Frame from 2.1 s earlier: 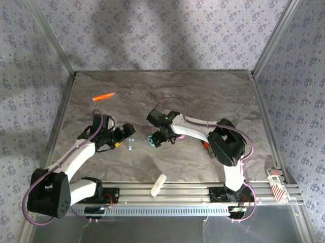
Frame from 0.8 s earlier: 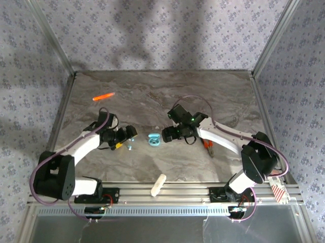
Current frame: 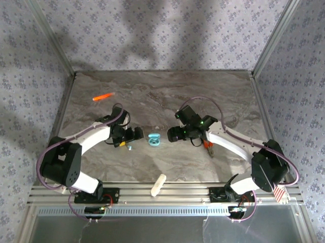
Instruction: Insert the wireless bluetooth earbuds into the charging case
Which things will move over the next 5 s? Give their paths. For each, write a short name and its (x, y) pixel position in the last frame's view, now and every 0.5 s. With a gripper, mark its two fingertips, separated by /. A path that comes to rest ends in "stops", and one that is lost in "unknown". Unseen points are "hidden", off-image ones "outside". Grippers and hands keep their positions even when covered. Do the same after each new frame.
robot's left gripper: (125, 143)/(141, 138) (127, 148)/(143, 143) (128, 147)/(144, 142) (130, 144)/(146, 140) (130, 141)/(145, 140) (130, 143)/(137, 146) (131, 142)/(136, 145) (131, 144)/(135, 147) (128, 145)/(132, 148) stops
robot's right gripper: (171, 137)/(185, 134) (172, 136)/(184, 134) (173, 137)/(185, 135) (174, 137)/(186, 135) (177, 135)/(190, 134) (186, 134)/(202, 133) (190, 133)/(206, 134) stops

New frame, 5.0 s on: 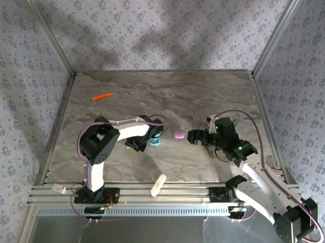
robot's left gripper: (128, 145)/(132, 148) (129, 146)/(131, 147) (128, 141)/(131, 141) (136, 139)/(138, 138) (143, 137)/(145, 136) (152, 139)/(153, 138) (151, 140)/(153, 140) stops
robot's right gripper: (189, 134)/(204, 135) (189, 135)/(204, 135) (186, 136)/(201, 137) (168, 144)/(184, 138) (172, 140)/(189, 135) (181, 136)/(198, 134) stops

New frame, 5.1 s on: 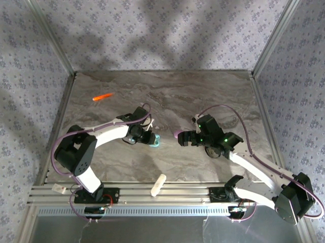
robot's left gripper: (149, 141)/(153, 142) (148, 138)/(153, 139) (140, 137)/(142, 137) (142, 141)/(144, 141) (147, 143)/(149, 143) (148, 142)/(150, 142) (125, 134)/(135, 129) (116, 141)/(129, 132) (117, 147)/(127, 136) (127, 144)/(138, 133) (134, 141)/(146, 132)
robot's right gripper: (181, 137)/(197, 135) (181, 137)/(197, 135) (180, 137)/(196, 135) (179, 137)/(196, 136) (179, 137)/(196, 136) (179, 138)/(196, 136) (179, 133)/(196, 131) (176, 132)/(192, 129) (162, 129)/(174, 126) (160, 130)/(173, 127) (169, 133)/(182, 130)

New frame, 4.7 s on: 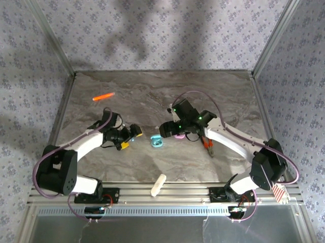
light blue earbud: (132, 139) hidden (133, 135) (133, 135) (133, 135) (135, 135) stops
robot's left gripper: (129, 144)/(141, 134) (134, 140)/(146, 131) (133, 133)/(146, 124) (128, 134)/(141, 126) (131, 135)/(144, 127) (135, 137)/(148, 130) (138, 137)/(151, 131) (135, 133)/(149, 126) (115, 139)/(127, 128) (111, 145)/(122, 134) (106, 148)/(118, 136)
robot's right gripper: (162, 132)/(175, 129) (171, 133)/(184, 132) (174, 134)/(187, 132) (174, 134)/(187, 132) (175, 135)/(188, 133) (175, 135)/(188, 134) (175, 135)/(188, 134) (174, 133)/(187, 132) (154, 121)/(161, 120) (137, 126)/(141, 125) (136, 130)/(140, 129)

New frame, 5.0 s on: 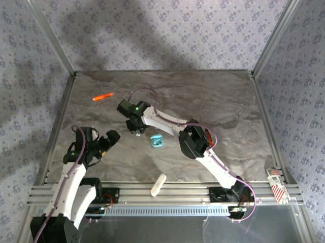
light blue earbud: (138, 134) (137, 135) (136, 136) (135, 137) stops
robot's right gripper: (136, 130)/(139, 129) (136, 133)/(140, 132) (135, 133)/(140, 132) (131, 138)/(135, 137) (129, 139)/(134, 137) (129, 135)/(134, 133) (129, 137)/(134, 136) (130, 139)/(135, 138) (130, 139)/(135, 139) (132, 139)/(134, 138) (133, 138)/(135, 138)

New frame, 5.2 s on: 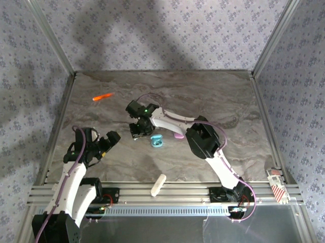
light blue earbud: (136, 138) (154, 132) hidden hidden hidden hidden hidden hidden hidden (159, 143) (159, 143)
robot's left gripper: (107, 149)/(118, 137) (116, 146)/(129, 138) (134, 137)/(149, 132) (131, 135)/(146, 128) (123, 138)/(136, 129) (120, 140)/(133, 131) (120, 140)/(133, 131) (120, 141)/(133, 131) (120, 141)/(132, 132) (121, 142)/(133, 133) (138, 148)/(142, 147)
robot's right gripper: (136, 136)/(138, 136) (153, 130)/(155, 130) (181, 131)/(183, 131) (179, 136)/(182, 136) (162, 135)/(164, 134) (160, 138)/(162, 137) (160, 139)/(162, 138) (160, 140)/(162, 139) (159, 141)/(162, 139) (158, 131)/(162, 129) (159, 128)/(162, 127)

